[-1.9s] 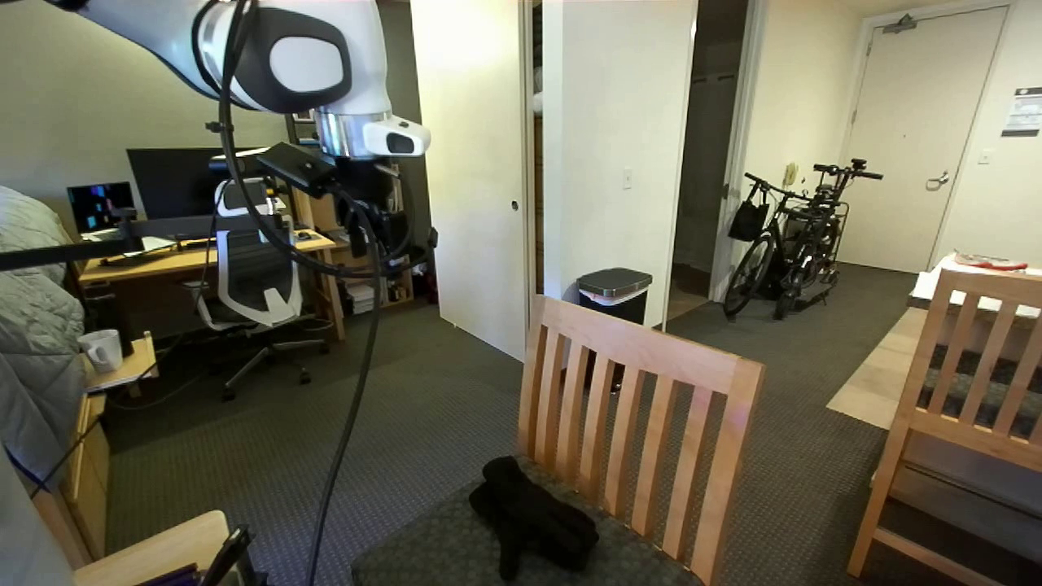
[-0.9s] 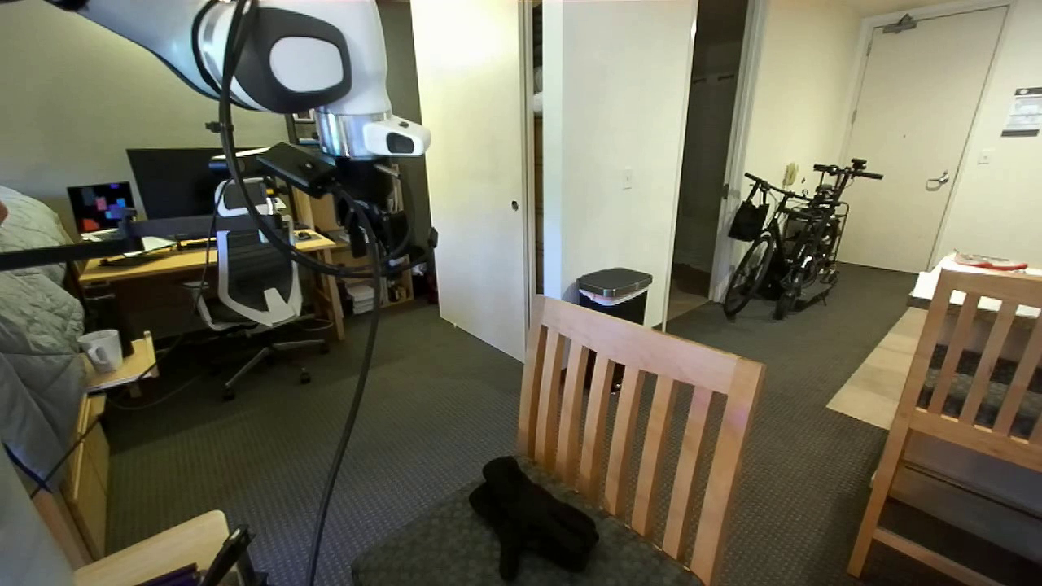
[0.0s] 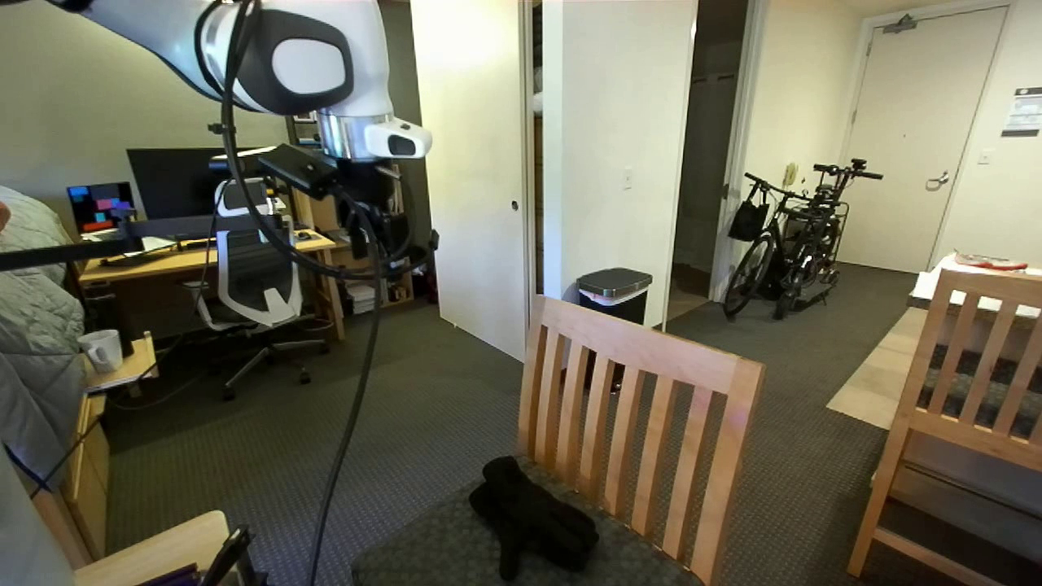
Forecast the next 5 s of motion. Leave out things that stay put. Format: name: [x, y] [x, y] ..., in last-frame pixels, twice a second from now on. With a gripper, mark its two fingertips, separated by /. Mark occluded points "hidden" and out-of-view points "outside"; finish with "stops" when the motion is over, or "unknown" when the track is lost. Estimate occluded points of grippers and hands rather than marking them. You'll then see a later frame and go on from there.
gripper: [395, 280]/[364, 260] [395, 281]/[364, 261] [395, 281]/[364, 261] [395, 281]/[364, 261] [395, 281]/[364, 261] [402, 291]/[372, 269] [409, 311]/[381, 288] [415, 325]/[388, 300] [428, 335]/[402, 309] [438, 354]/[413, 327] [452, 363]/[427, 336]

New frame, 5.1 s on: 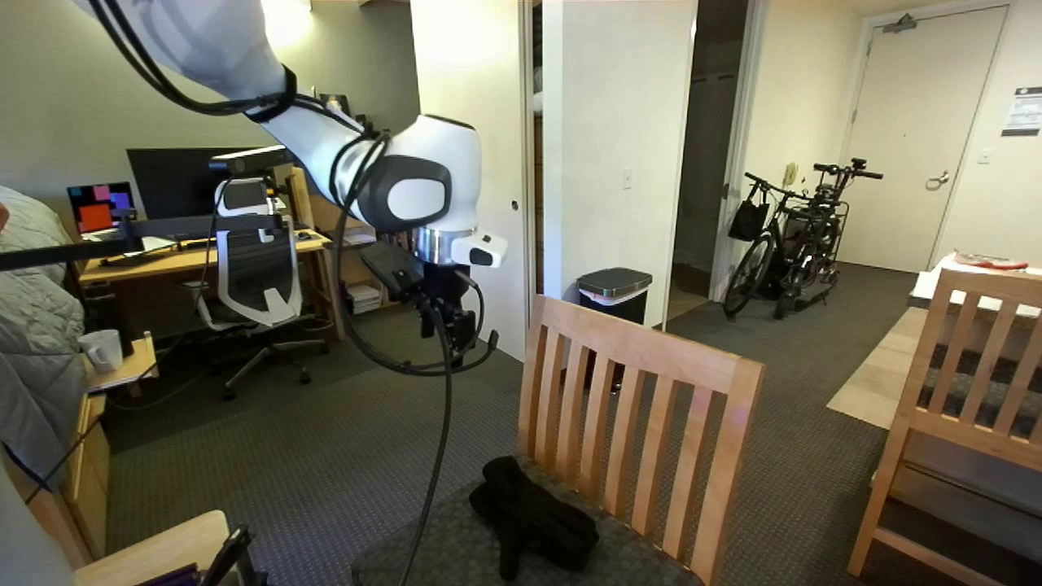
gripper: [455, 366]/[430, 339] [457, 382]/[434, 354] [457, 401]/[435, 370] [472, 403]/[450, 373] [486, 397]/[463, 367] [484, 405]/[462, 371] [484, 407]/[462, 373] [483, 411]/[462, 377] [483, 411]/[461, 377] [486, 434]/[466, 399] [501, 452]/[482, 415]

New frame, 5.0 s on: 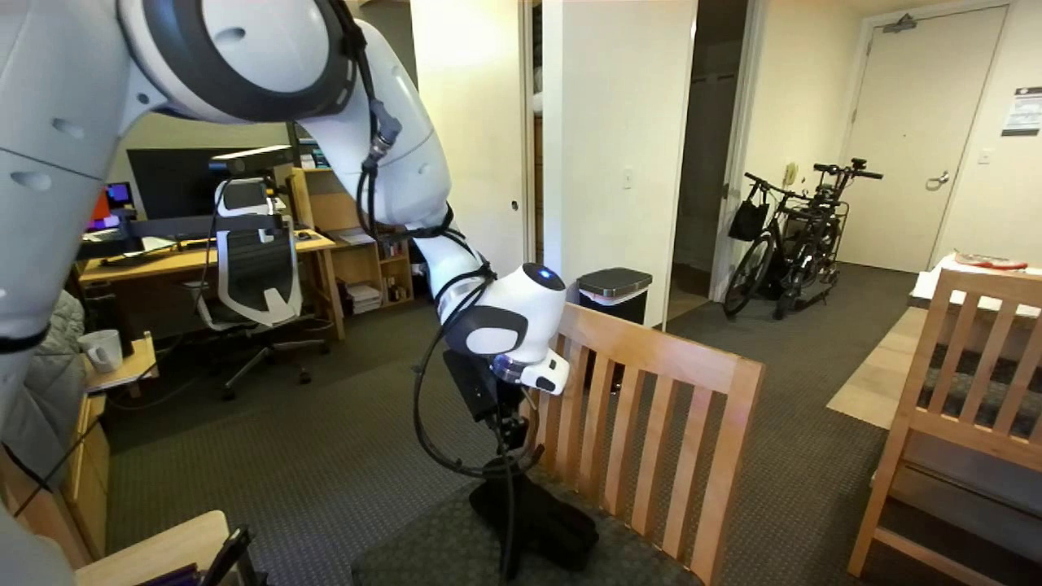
gripper: [501, 452]/[482, 415] [511, 470]/[493, 433] [520, 479]/[503, 441] [522, 482]/[502, 445] [517, 483]/[491, 449] [515, 486]/[482, 455] [523, 491]/[485, 463] [531, 494]/[491, 469] [531, 494]/[491, 469] [544, 507]/[500, 483] [550, 520]/[501, 502]

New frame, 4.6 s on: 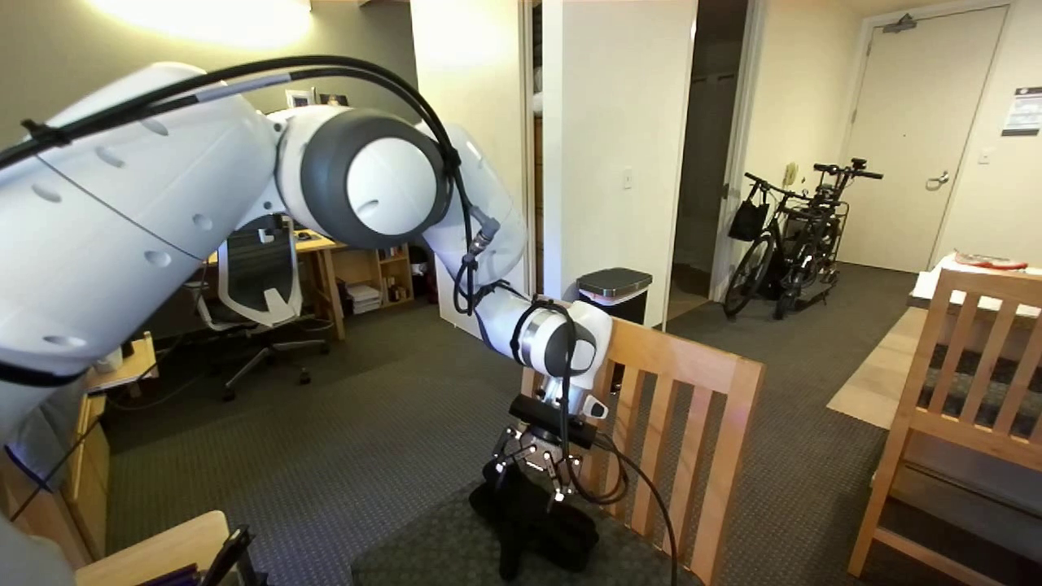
gripper: [548, 511]/[502, 489] [549, 517]/[500, 501] [544, 503]/[497, 494] [547, 505]/[501, 498] [548, 511]/[502, 505] [548, 520]/[502, 514] [550, 522]/[505, 516] [551, 527]/[507, 521] [552, 530]/[509, 524] [544, 533]/[522, 531] [535, 534]/[531, 533]

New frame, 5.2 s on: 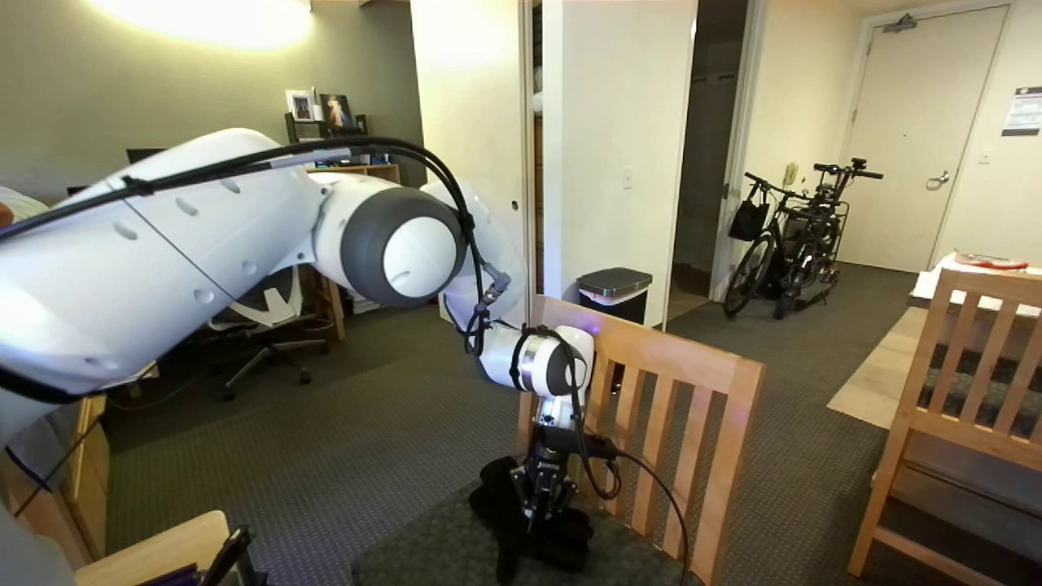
black glove: [531, 513] [531, 513] [531, 513] [531, 510] [531, 501] [526, 494] [521, 487] [516, 480] [517, 470] [518, 461] [519, 451]
gripper: [535, 534]/[531, 533] [535, 534]/[531, 533] [535, 533]/[531, 533] [536, 529]/[532, 529] [537, 506]/[532, 506] [530, 500]/[526, 500] [523, 494]/[518, 494] [516, 475]/[512, 475] [515, 461]/[510, 460] [514, 447]/[509, 447] [515, 430]/[510, 430]

